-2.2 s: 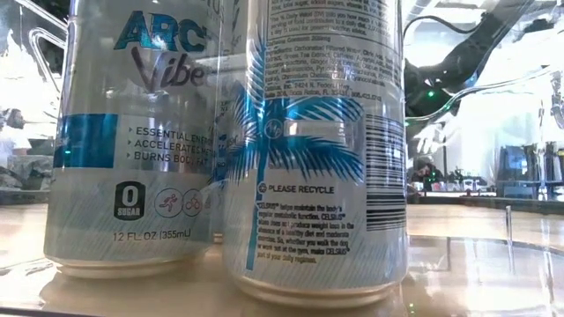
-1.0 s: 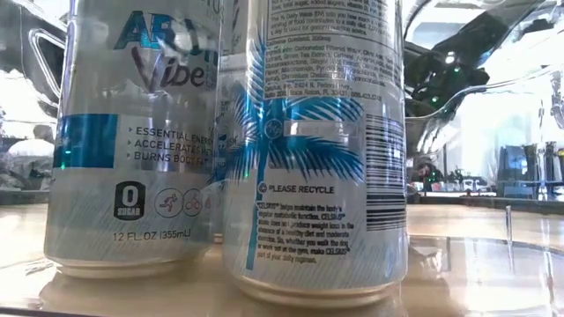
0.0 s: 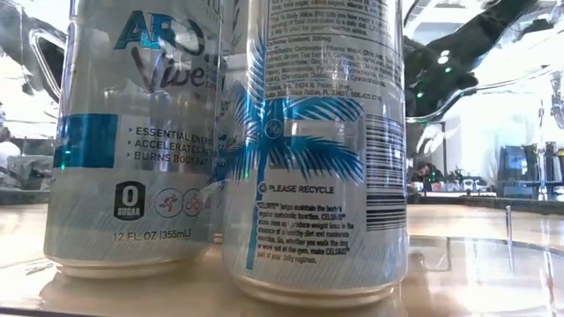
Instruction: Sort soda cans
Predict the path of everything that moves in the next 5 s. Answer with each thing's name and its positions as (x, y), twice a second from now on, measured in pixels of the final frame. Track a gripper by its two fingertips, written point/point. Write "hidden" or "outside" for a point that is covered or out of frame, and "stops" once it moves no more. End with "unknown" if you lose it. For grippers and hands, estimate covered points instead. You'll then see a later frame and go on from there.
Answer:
robot's left gripper: (169, 171)/(169, 171) (169, 171)/(169, 171) (166, 172)/(166, 172) (160, 159)/(160, 159) (157, 143)/(157, 143) (158, 140)/(158, 140) (157, 142)/(157, 142) (157, 141)/(157, 141) (162, 104)/(162, 104) (167, 60)/(167, 60) (185, 47)/(185, 47)
robot's right gripper: (367, 168)/(367, 168) (347, 176)/(347, 176) (343, 176)/(343, 176) (341, 171)/(341, 172) (344, 157)/(344, 157) (327, 169)/(327, 169) (327, 173)/(327, 173) (329, 174)/(329, 174) (368, 122)/(371, 126) (449, 46)/(447, 55) (461, 57)/(450, 87)

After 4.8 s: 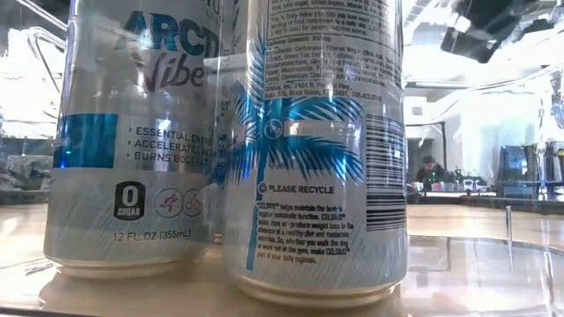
clear plastic bin for white Celsius cans: (295, 163) (297, 162) (299, 162) (301, 161) (343, 157) (375, 154) (398, 157) (419, 160) (441, 164) (463, 166) (471, 167)
white Celsius can: (137, 132) (141, 132) (145, 132) (150, 132) (231, 131) (288, 129) (321, 127) (341, 125) (357, 128) (402, 135) (414, 140)
white Celsius can: (315, 148) (320, 147) (325, 147) (330, 146) (402, 141) (453, 137) (479, 137) (486, 134) (423, 116) (465, 119) (471, 124)
white Celsius can: hidden hidden hidden hidden hidden hidden hidden hidden (513, 123) (540, 128) (544, 132)
white Celsius can: (215, 122) (219, 122) (223, 122) (227, 122) (292, 122) (339, 122) (372, 124) (393, 128) hidden hidden hidden
robot's left gripper: (172, 58)/(172, 58) (192, 55)/(192, 55) (187, 57)/(187, 57) (183, 42)/(183, 42) (183, 42)/(183, 42) (183, 42)/(183, 42) (172, 46)/(172, 46) (105, 46)/(105, 46) (115, 77)/(115, 77) (110, 77)/(110, 77) (100, 105)/(100, 105)
robot's right gripper: (471, 29)/(462, 47) (477, 42)/(454, 97) (457, 122)/(442, 155) (454, 136)/(449, 148) (495, 146)/(493, 148) (546, 145)/(543, 147) outside outside outside outside outside

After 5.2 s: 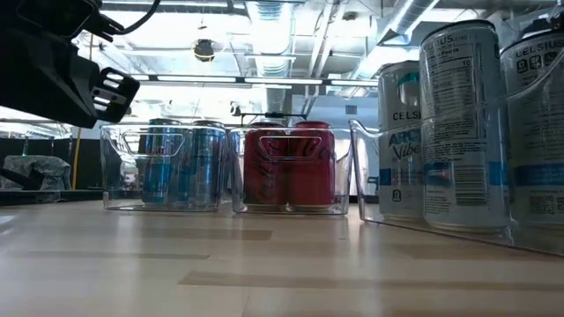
clear plastic bin for white Celsius cans: (471, 167) (475, 168) (478, 167) (474, 165) (469, 165) (454, 165) (431, 167) (412, 168) stops
white Celsius can: (411, 142) (418, 143) (420, 144) (407, 149) (396, 153) (383, 158) (371, 162) (361, 165) hidden hidden hidden
white Celsius can: (464, 127) (471, 129) (470, 132) (447, 138) (422, 145) (397, 151) (379, 156) (366, 159) stops
white Celsius can: (539, 133) (543, 135) (543, 136) (525, 140) (495, 146) (464, 151) (437, 154) (418, 158) stops
white Celsius can: hidden hidden hidden (474, 149) (453, 153) (431, 157) (412, 160) (399, 163) stops
robot's left gripper: (98, 112)/(98, 112) (124, 94)/(124, 94) (127, 85)/(127, 85) (117, 102)/(117, 102) (114, 106)/(113, 106) (85, 107)/(85, 107) (75, 104)/(75, 104) (75, 104)/(75, 104) (78, 104)/(78, 104) (89, 113)/(89, 113) (136, 85)/(136, 85)
robot's right gripper: outside outside outside outside outside (545, 145)/(549, 145) (499, 150)/(502, 150) (466, 154)/(468, 154) (465, 154)/(474, 153) (464, 149)/(486, 145) (439, 75)/(462, 81)

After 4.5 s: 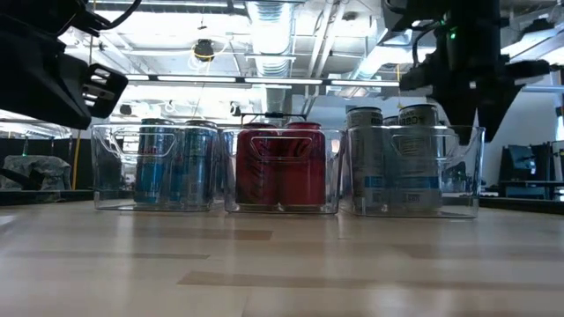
robot's left gripper: (89, 113)/(89, 113) (136, 85)/(136, 85) (167, 11)/(167, 11) (173, 36)/(173, 36) (202, 47)/(202, 47) (202, 43)/(202, 43) (169, 50)/(169, 50) (162, 87)/(162, 87) (150, 82)/(150, 82) stops
robot's right gripper: (464, 149)/(486, 145) (439, 75)/(462, 81) (436, 3)/(445, 12) outside outside outside outside (461, 9)/(460, 10) (468, 19)/(468, 20) (449, 43)/(449, 43) (453, 55)/(453, 55)

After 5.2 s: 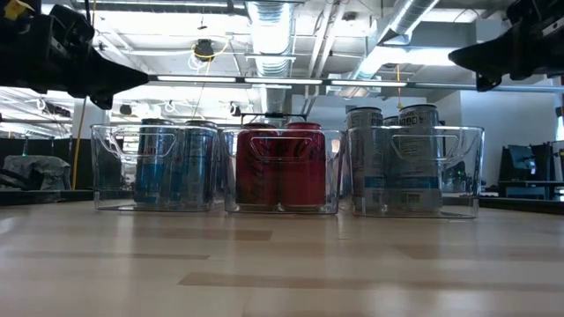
robot's left gripper: (147, 84)/(147, 84) (147, 85)/(147, 85) (142, 94)/(142, 94) (143, 86)/(143, 86) (149, 96)/(149, 96) stops
robot's right gripper: (452, 57)/(451, 57) (451, 64)/(451, 64) (442, 75)/(442, 75) (443, 76)/(443, 76) (445, 79)/(445, 79) (441, 78)/(439, 80) (441, 84)/(440, 86) stops

